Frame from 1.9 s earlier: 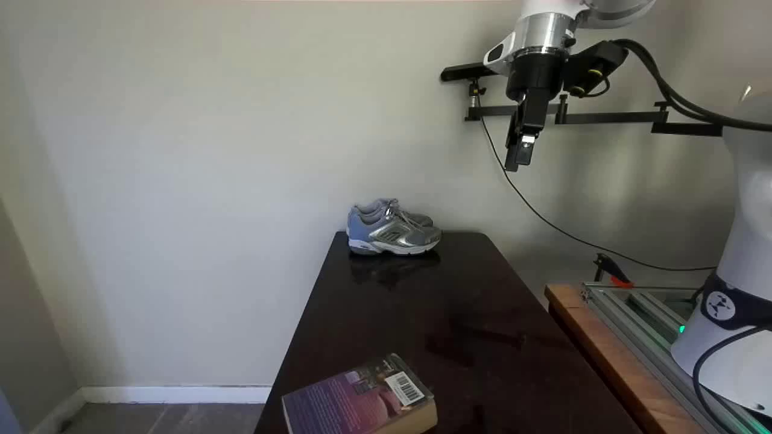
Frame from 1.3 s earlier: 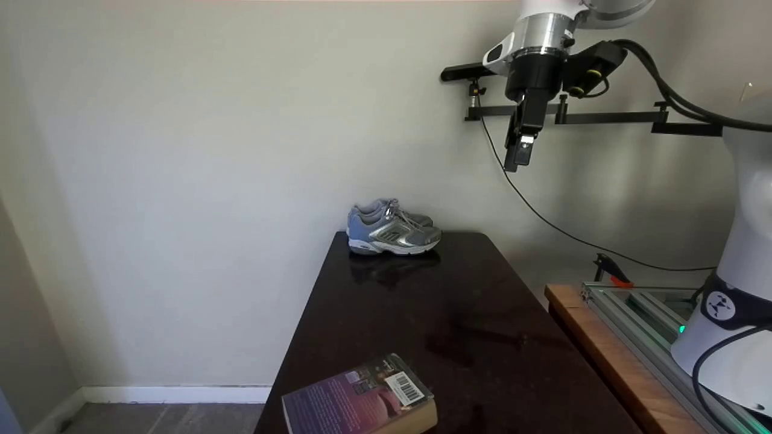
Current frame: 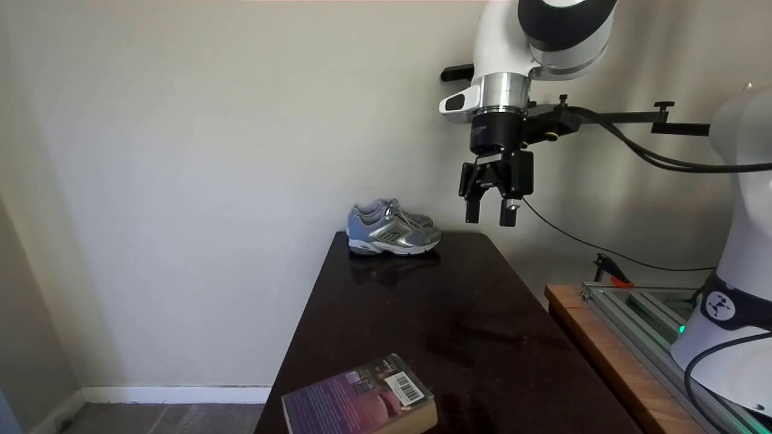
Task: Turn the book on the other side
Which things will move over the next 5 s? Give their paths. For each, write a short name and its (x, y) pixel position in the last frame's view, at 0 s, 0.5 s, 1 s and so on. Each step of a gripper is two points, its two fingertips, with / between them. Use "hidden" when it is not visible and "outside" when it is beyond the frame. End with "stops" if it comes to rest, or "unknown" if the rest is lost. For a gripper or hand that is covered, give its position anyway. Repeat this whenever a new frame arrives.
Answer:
purple paperback book: (358, 405) (358, 405) (358, 405) (358, 405) (358, 405) (358, 405) (349, 409) (350, 418) (352, 421) (351, 426) (346, 432)
gripper: (473, 223)/(505, 226) (467, 256)/(511, 257) (431, 289)/(471, 297) (417, 319)/(454, 329) (408, 319)/(443, 331) (383, 346)/(415, 367) (369, 364)/(399, 388) (372, 376)/(403, 396) (376, 384)/(408, 401) (374, 394)/(405, 414) (374, 402)/(389, 416)

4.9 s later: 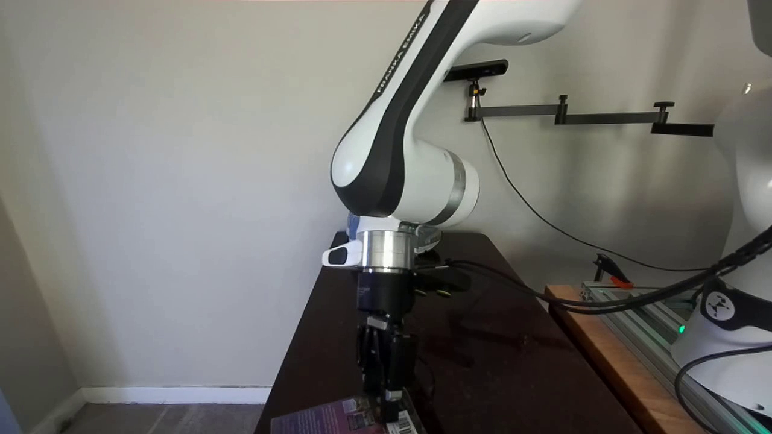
purple paperback book: (346, 432) (346, 432) (358, 395) (373, 338) (385, 307) (392, 289) (389, 290) (387, 288) (395, 283) (403, 296) (411, 322)
gripper: (375, 403)/(391, 418) (374, 399)/(382, 406) (381, 356)/(387, 361) (392, 295)/(397, 300) (408, 265)/(411, 271) (414, 257)/(416, 264) (407, 254)/(410, 260) (402, 255)/(405, 262) (401, 238)/(405, 246) (414, 256)/(419, 266) (426, 276)/(431, 286)

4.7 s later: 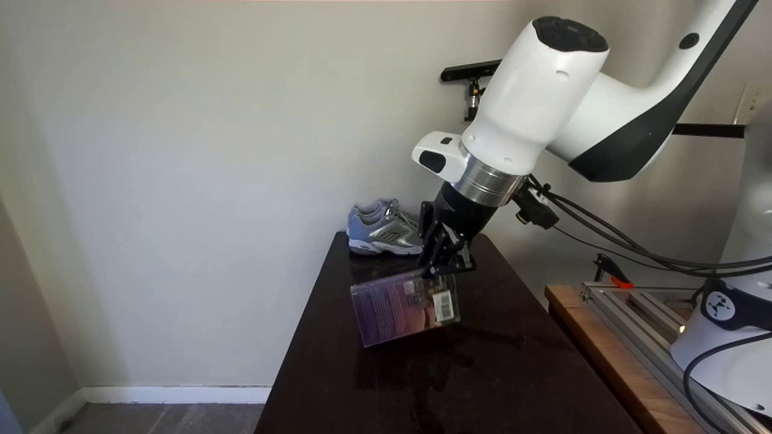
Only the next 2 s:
purple paperback book: (405, 306) (416, 336) (427, 365) stops
gripper: (420, 265)/(425, 275) (430, 285)/(436, 296) (422, 280)/(438, 313) (423, 294)/(439, 333) (435, 324)/(455, 363)

